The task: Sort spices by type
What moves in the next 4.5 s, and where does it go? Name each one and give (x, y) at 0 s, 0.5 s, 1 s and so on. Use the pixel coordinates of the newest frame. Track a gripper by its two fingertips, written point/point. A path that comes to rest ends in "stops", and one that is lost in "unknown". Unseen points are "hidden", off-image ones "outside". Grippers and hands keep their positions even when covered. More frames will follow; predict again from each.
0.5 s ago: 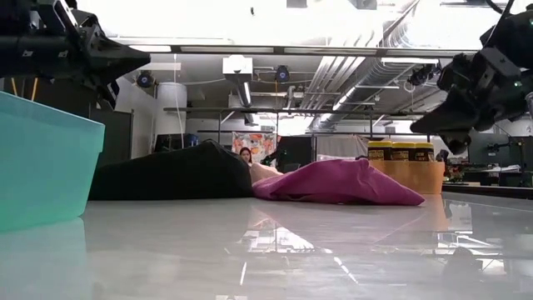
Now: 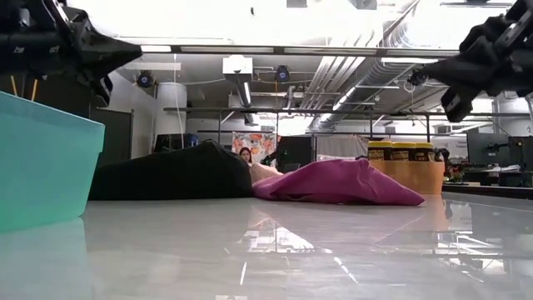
robot's left gripper: (143, 53)/(143, 53) (135, 35)/(135, 35) (137, 51)/(137, 51) (134, 65)/(134, 65) stops

